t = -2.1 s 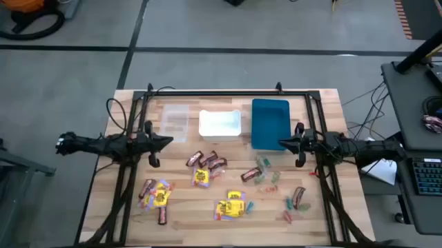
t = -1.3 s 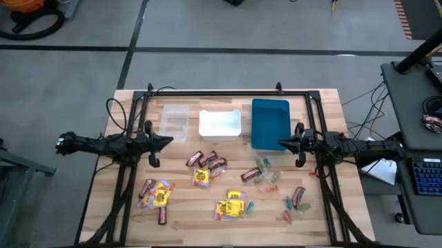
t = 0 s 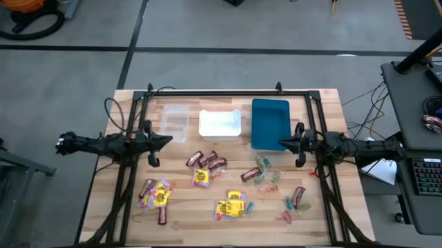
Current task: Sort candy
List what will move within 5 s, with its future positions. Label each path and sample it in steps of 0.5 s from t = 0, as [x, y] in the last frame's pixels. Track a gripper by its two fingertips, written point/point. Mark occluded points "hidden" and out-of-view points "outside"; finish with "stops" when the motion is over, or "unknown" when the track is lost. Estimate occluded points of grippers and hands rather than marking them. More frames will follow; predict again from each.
robot's left gripper: [172, 137]/[172, 137] [162, 124]/[162, 124] [176, 141]/[176, 141] [181, 143]/[181, 143] [201, 150]/[201, 150] [196, 151]/[196, 151] stops
robot's right gripper: [277, 141]/[277, 141] [278, 140]/[278, 139] [291, 148]/[292, 148] [288, 146]/[289, 145] [282, 147]/[282, 146] [280, 163]/[280, 162] [279, 178]/[282, 175] [281, 182]/[280, 173] [278, 181]/[275, 174] [276, 177]/[276, 177] [250, 161]/[250, 161]

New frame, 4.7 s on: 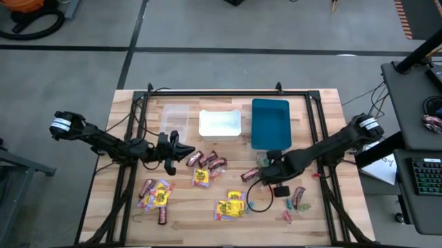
yellow candy packet: [201, 177] [201, 177] [201, 177] [201, 177] [201, 177] [201, 177] [201, 177] [203, 178] [200, 177] [187, 152] [172, 121]
robot's left gripper: [195, 149]/[195, 149] [195, 149]/[195, 149] [196, 149]/[196, 149] [196, 149]/[196, 149] [202, 165]/[202, 165] [197, 181]/[197, 182] [202, 178]/[202, 189] [202, 180]/[203, 186] [200, 183]/[200, 183] [189, 148]/[189, 148] [174, 123]/[175, 123]
robot's right gripper: [270, 176]/[270, 176] [245, 141]/[245, 141] [266, 110]/[266, 110] [265, 114]/[268, 112] [259, 122]/[263, 118] [258, 143]/[260, 138] [258, 151]/[260, 145] [258, 151]/[260, 145] [258, 151]/[260, 146] stops

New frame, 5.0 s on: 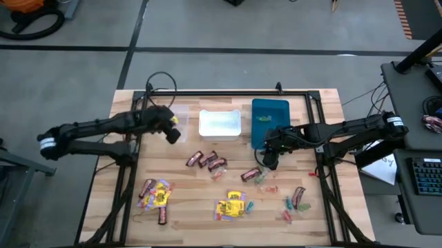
yellow candy packet: [172, 121] [174, 121] [177, 126] stops
brown chocolate bar: [251, 174] [251, 174] [251, 174] [251, 174] [251, 174] [250, 175] [247, 176] [243, 177] [238, 159] [233, 141] [229, 127]
robot's left gripper: [174, 123]/[175, 123] [174, 120]/[175, 121] [177, 124]/[180, 127] [192, 143]/[194, 147] [192, 152]/[194, 157] [192, 152]/[194, 156] [192, 152]/[194, 156] [193, 152]/[194, 156] [193, 156]/[194, 161] [193, 160]/[194, 165] [193, 166]/[195, 171]
robot's right gripper: [260, 153]/[262, 148] [260, 153]/[262, 148] [260, 159]/[262, 155] [263, 172]/[263, 166] [257, 179]/[257, 171] [252, 179]/[251, 171] [252, 176]/[252, 175] [243, 174]/[243, 174] [224, 137]/[224, 137] [225, 118]/[226, 118] [231, 134]/[231, 132]

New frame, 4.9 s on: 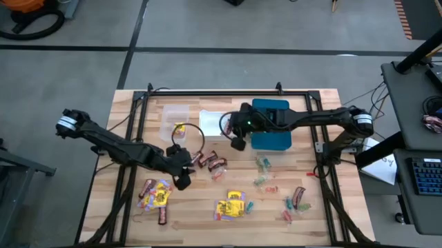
brown chocolate bar: [195, 158] [195, 158] [195, 159] [197, 159] [198, 160] [201, 151] [204, 136] [215, 125] [214, 129] stops
robot's left gripper: [193, 166]/[195, 171] [193, 162]/[195, 167] [192, 160]/[194, 165] [192, 160]/[194, 165] [193, 162]/[195, 166] [192, 167]/[193, 167] [202, 137]/[202, 137] [211, 128]/[211, 128] [209, 130]/[209, 131] [208, 127]/[209, 132] [212, 144]/[212, 148]
robot's right gripper: [228, 129]/[229, 128] [236, 151]/[236, 149] [237, 159]/[237, 157] [239, 162]/[239, 160] [240, 166]/[240, 164] [241, 169]/[241, 167] [247, 177]/[247, 176] [251, 174]/[251, 173] [251, 173]/[251, 172] [258, 172]/[259, 171] [270, 182]/[270, 180]

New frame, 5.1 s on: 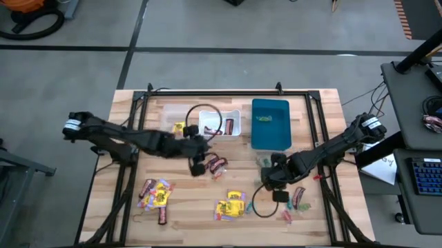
robot's left gripper: [211, 150]/[212, 154] [208, 160]/[209, 165] [208, 159]/[209, 163] [208, 159]/[209, 163] [208, 159]/[209, 163] [203, 168]/[204, 172] [187, 190]/[189, 193] [170, 214]/[173, 217] [166, 218]/[170, 219] [157, 216]/[161, 217] [159, 212]/[166, 215]
robot's right gripper: [272, 183]/[272, 180] [264, 184]/[263, 176] [261, 179]/[261, 178] [253, 177]/[253, 177] [259, 127]/[259, 127] [272, 124]/[275, 122] [269, 123]/[274, 119] [265, 135]/[269, 130] [262, 139]/[264, 134] stops

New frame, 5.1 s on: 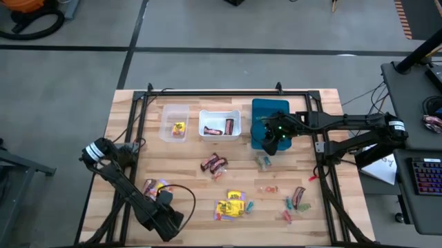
brown chocolate bar: hidden hidden [188, 201] hidden hidden hidden [217, 115] [215, 120] [217, 121] [223, 120] [224, 120]
robot's left gripper: [159, 212]/[166, 215] [165, 217]/[167, 218] [189, 200]/[190, 201] [212, 148]/[212, 149] [215, 112]/[216, 113] [221, 109]/[222, 109] [220, 116]/[220, 116] [217, 119]/[218, 120] [215, 119]/[217, 123] [212, 119]/[214, 125] [211, 130]/[213, 137]
robot's right gripper: [262, 139]/[264, 135] [262, 140]/[265, 135] [259, 146]/[260, 141] [252, 149]/[252, 144] [251, 145]/[251, 140] [250, 142]/[251, 137] [249, 142]/[250, 137] [249, 140]/[251, 135] [249, 140]/[251, 136] [249, 140]/[251, 136] [260, 158]/[262, 155]

